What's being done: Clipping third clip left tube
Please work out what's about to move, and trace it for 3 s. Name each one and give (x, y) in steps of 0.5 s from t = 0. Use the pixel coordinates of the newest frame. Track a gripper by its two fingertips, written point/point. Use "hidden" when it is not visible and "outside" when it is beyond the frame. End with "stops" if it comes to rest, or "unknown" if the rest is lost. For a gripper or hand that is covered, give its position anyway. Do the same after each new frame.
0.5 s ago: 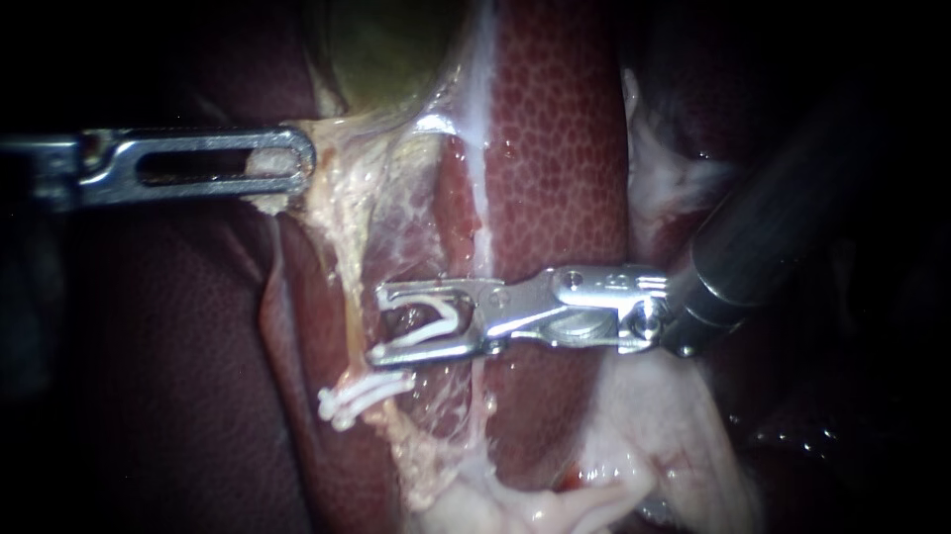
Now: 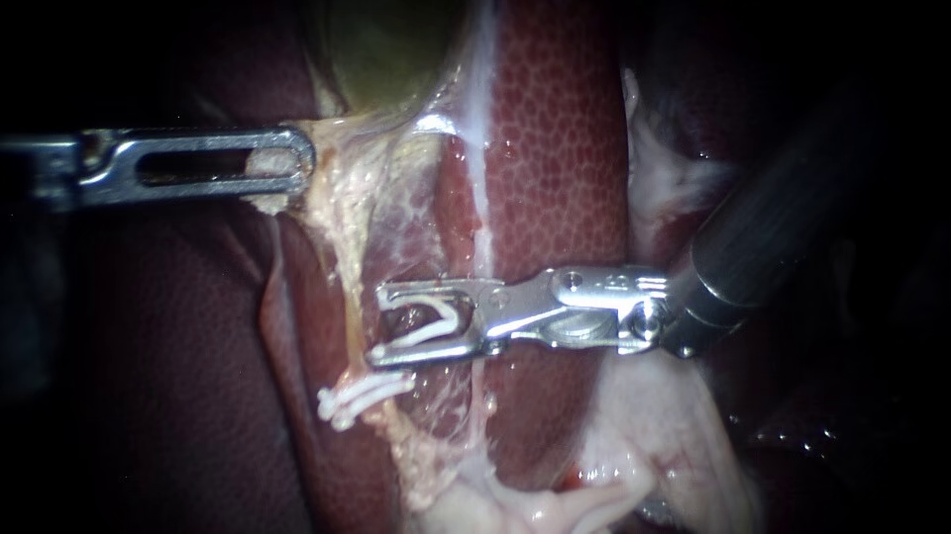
white surgical clip: (421, 323) (432, 322) (444, 320) (444, 319) (404, 329) (375, 345) (358, 350)
right gripper: (380, 292)/(369, 357) (389, 291)/(380, 357) (397, 289)/(392, 357) (396, 287)/(392, 358) (356, 295)/(351, 369) (323, 313)/(323, 388) (305, 320)/(308, 395)

